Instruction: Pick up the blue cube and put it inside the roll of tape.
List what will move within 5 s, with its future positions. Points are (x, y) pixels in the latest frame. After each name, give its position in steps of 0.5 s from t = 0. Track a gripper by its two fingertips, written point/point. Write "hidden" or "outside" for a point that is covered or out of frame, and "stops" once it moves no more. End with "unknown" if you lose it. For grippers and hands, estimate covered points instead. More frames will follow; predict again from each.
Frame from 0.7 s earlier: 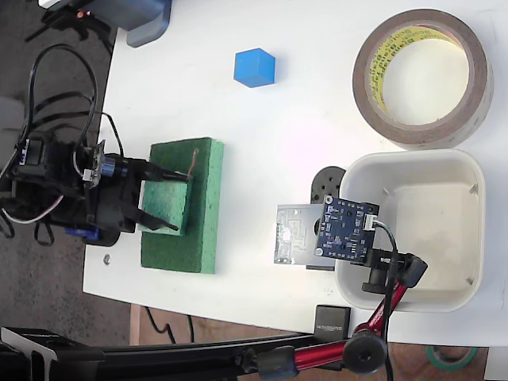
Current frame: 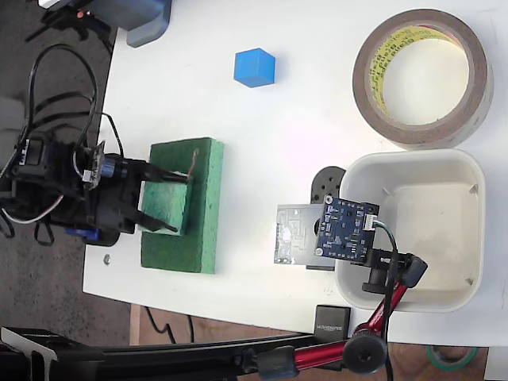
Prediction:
blue cube: (255, 67) (255, 67) (255, 67) (255, 67) (255, 67) (255, 67) (255, 67) (255, 68) (264, 54) (309, 39) (380, 57)
black gripper: (187, 180)/(178, 231) (204, 130)/(193, 180) (220, 80)/(209, 128) (234, 46)/(223, 93) (244, 36)/(235, 82) (252, 39)/(243, 83) (258, 44)/(251, 87) (262, 48)/(257, 87) (270, 32)/(269, 71) (312, 13)/(317, 59) (382, 31)/(392, 79)

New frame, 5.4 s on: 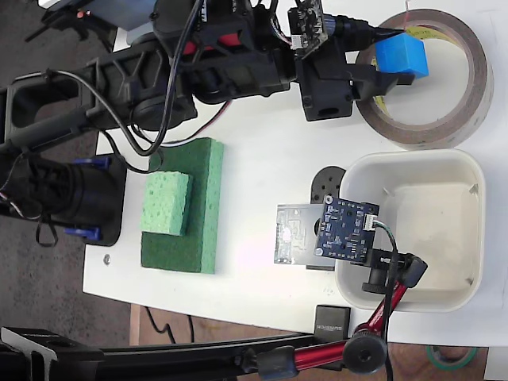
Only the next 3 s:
blue cube: (402, 58) (438, 71) (445, 73) stops
black gripper: (404, 33)/(414, 79) (352, 54)/(350, 110) (210, 143)/(196, 196) (178, 172)/(167, 224) (187, 179)/(175, 228) stops

